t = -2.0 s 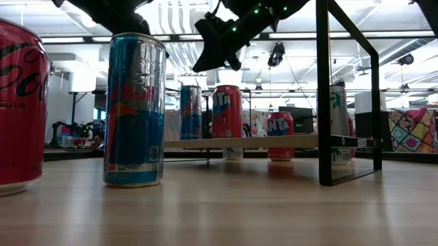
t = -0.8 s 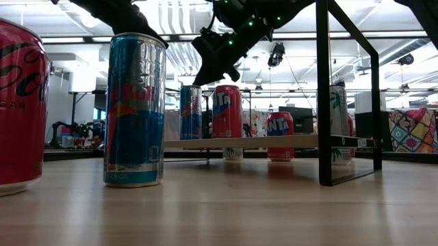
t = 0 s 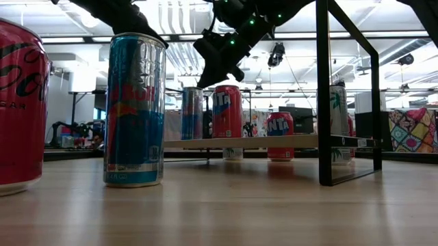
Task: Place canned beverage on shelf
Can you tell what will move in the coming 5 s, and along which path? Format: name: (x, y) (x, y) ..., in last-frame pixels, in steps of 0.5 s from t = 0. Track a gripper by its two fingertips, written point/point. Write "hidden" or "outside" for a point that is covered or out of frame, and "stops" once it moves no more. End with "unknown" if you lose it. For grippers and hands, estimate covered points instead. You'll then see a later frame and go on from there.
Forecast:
robot's left gripper: (167, 47)/(167, 47) (167, 47)/(167, 47) (170, 59)/(170, 59) (173, 73)/(173, 73) (170, 61)/(170, 61) (170, 61)/(170, 61) (171, 63)/(171, 63) (171, 63)/(171, 63) (171, 63)/(171, 63) (171, 64)/(171, 64) (172, 68)/(172, 68)
robot's right gripper: (199, 89)/(199, 89) (197, 85)/(198, 85) (196, 81)/(197, 81) (198, 86)/(198, 86) (199, 85)/(199, 85) (193, 78)/(193, 78) (194, 82)/(194, 82) (198, 90)/(198, 90) (201, 91)/(201, 91) stops

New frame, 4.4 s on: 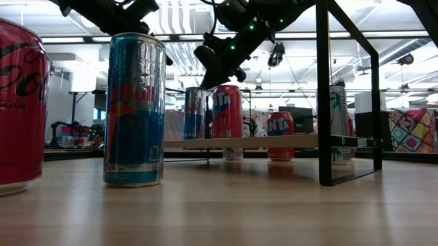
robot's left gripper: (171, 63)/(171, 63) (172, 68)/(172, 68) (175, 67)/(175, 67) (189, 81)/(189, 81) (189, 96)/(189, 96) (190, 95)/(190, 95) (188, 95)/(188, 95) (181, 68)/(181, 68) (173, 54)/(173, 54) stops
robot's right gripper: (201, 91)/(201, 91) (201, 90)/(201, 90) (204, 74)/(204, 74) (214, 64)/(214, 64) (219, 66)/(219, 66) (220, 68)/(221, 68) (212, 69)/(212, 69) (206, 84)/(206, 84) (203, 91)/(203, 91) (203, 92)/(204, 92) (197, 81)/(197, 82)

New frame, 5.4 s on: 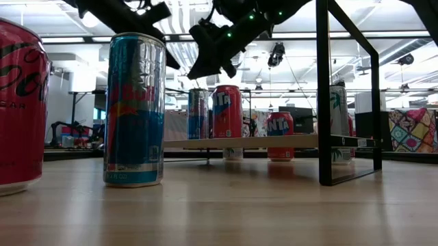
robot's left gripper: (179, 70)/(179, 70) (193, 97)/(193, 97) (191, 101)/(191, 101) (186, 77)/(186, 77) (177, 53)/(177, 53) (178, 57)/(178, 57) stops
robot's right gripper: (189, 79)/(190, 79) (210, 82)/(210, 82) (210, 80)/(210, 80) (203, 75)/(203, 75) (199, 83)/(200, 83) (203, 89)/(203, 89) (201, 84)/(201, 84) (197, 88)/(197, 88) (199, 90)/(199, 90) (201, 87)/(202, 87) (204, 87)/(204, 87)

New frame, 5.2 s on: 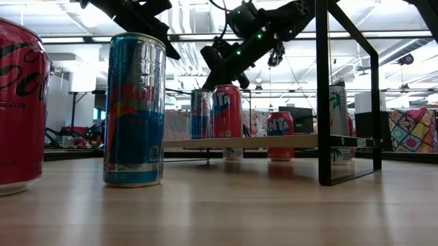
robot's left gripper: (178, 58)/(178, 58) (178, 58)/(178, 58) (177, 59)/(177, 59) (177, 59)/(177, 59) (177, 59)/(177, 59) (177, 58)/(177, 58) (177, 59)/(177, 59) (179, 58)/(179, 58) (185, 55)/(185, 55) (191, 57)/(191, 57) (195, 64)/(195, 64)
robot's right gripper: (203, 91)/(203, 91) (205, 94)/(205, 94) (207, 92)/(208, 92) (207, 89)/(207, 89) (199, 83)/(199, 83) (200, 89)/(200, 89) (203, 89)/(203, 89) (203, 85)/(203, 85) (216, 79)/(216, 80) (225, 87)/(225, 87) (220, 92)/(220, 92)

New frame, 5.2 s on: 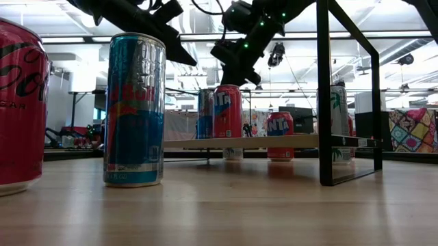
robot's left gripper: (194, 64)/(194, 64) (194, 64)/(194, 64) (187, 64)/(187, 64) (182, 53)/(182, 53) (182, 53)/(182, 53) (182, 53)/(182, 53) (182, 54)/(182, 54) (181, 55)/(181, 55) (184, 45)/(184, 45) (185, 38)/(185, 38) (185, 38)/(185, 38)
robot's right gripper: (219, 96)/(219, 96) (221, 95)/(221, 95) (210, 81)/(210, 81) (198, 88)/(198, 88) (199, 90)/(199, 90) (200, 88)/(200, 88) (198, 83)/(198, 83) (204, 66)/(204, 66) (216, 54)/(216, 54) (223, 64)/(223, 64) (225, 84)/(225, 84)

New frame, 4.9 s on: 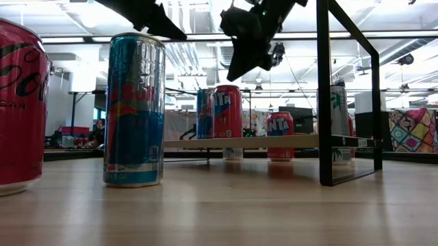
robot's right gripper: (228, 82)/(228, 82) (227, 87)/(227, 87) (227, 87)/(227, 87) (226, 91)/(226, 91) (226, 92)/(226, 92) (227, 77)/(227, 77) (251, 57)/(251, 57) (310, 66)/(310, 66) (330, 70)/(330, 70) (326, 69)/(330, 70) (320, 66)/(336, 72)

